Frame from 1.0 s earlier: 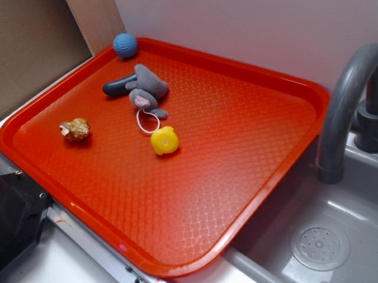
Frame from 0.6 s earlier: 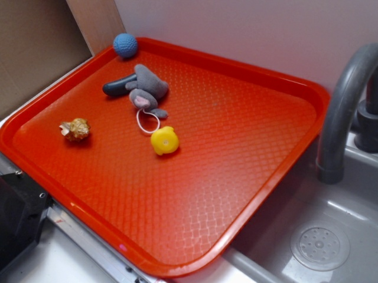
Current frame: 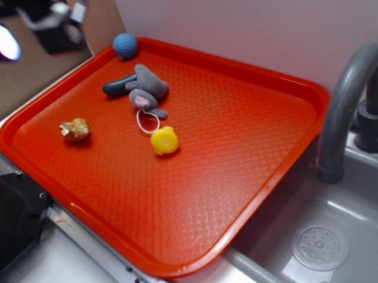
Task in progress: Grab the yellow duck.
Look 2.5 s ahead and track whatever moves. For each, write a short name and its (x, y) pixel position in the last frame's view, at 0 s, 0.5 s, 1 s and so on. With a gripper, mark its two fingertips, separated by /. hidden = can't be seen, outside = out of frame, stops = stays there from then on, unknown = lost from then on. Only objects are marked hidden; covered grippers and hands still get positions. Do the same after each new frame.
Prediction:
yellow rubber duck: (165, 141) (165, 141) (164, 141) (164, 143) (159, 140) (108, 77)
robot's right gripper: (18, 55)/(68, 49) (94, 87)/(144, 78) (132, 121)/(178, 116) (158, 146)/(203, 146) (157, 148)/(190, 151) (118, 87)/(138, 92)

